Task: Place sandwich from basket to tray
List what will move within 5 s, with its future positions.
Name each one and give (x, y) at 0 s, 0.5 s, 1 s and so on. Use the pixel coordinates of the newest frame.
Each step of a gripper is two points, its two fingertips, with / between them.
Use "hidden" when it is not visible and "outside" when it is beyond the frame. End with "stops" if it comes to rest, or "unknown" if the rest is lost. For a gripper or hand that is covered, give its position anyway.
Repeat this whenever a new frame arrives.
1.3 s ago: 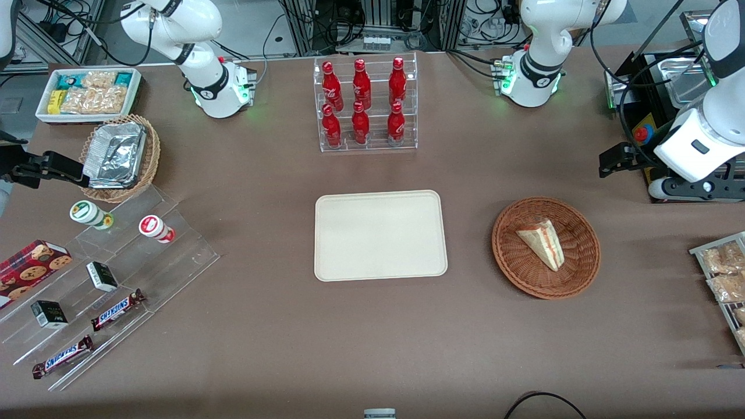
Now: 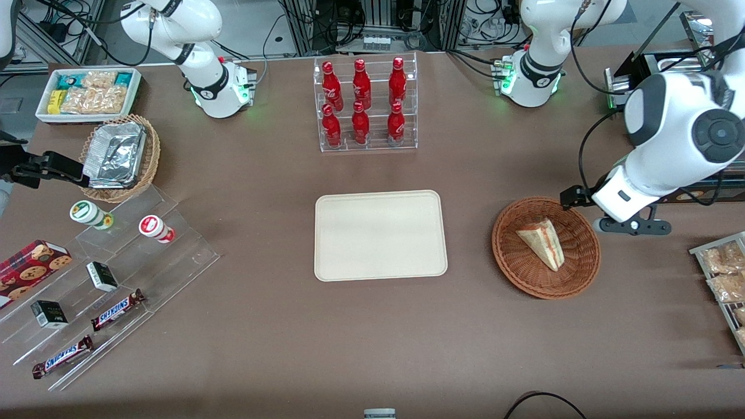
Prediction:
triangular sandwich: (541, 243) (541, 243) (541, 243) (541, 243) (541, 243) (541, 243) (541, 243) (546, 244) (487, 244) (426, 243) (400, 239)
gripper: (565, 207)/(604, 209) (553, 220)/(588, 219) (538, 231)/(567, 218) (533, 236)/(556, 217) (533, 239)/(556, 219) (530, 244)/(552, 225) (535, 240)/(545, 231) (543, 236)/(548, 232) (491, 233)/(497, 231) (423, 230)/(428, 229) (381, 221)/(386, 220)

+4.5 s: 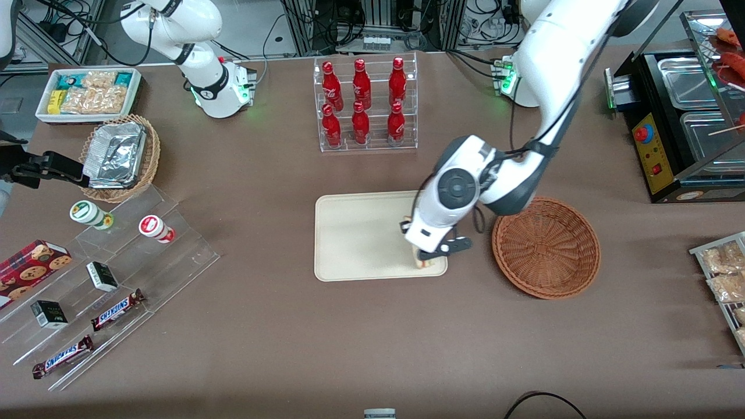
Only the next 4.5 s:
triangular sandwich: (421, 243) (398, 238) (378, 234) stops
gripper: (419, 230)/(424, 228) (379, 221)/(384, 220) (373, 223)/(378, 222) (370, 225)/(384, 221) (359, 230)/(390, 219) (384, 221)/(420, 211) (466, 236)/(504, 224) (517, 229)/(558, 221) (574, 190)/(618, 189) (602, 159)/(649, 159)

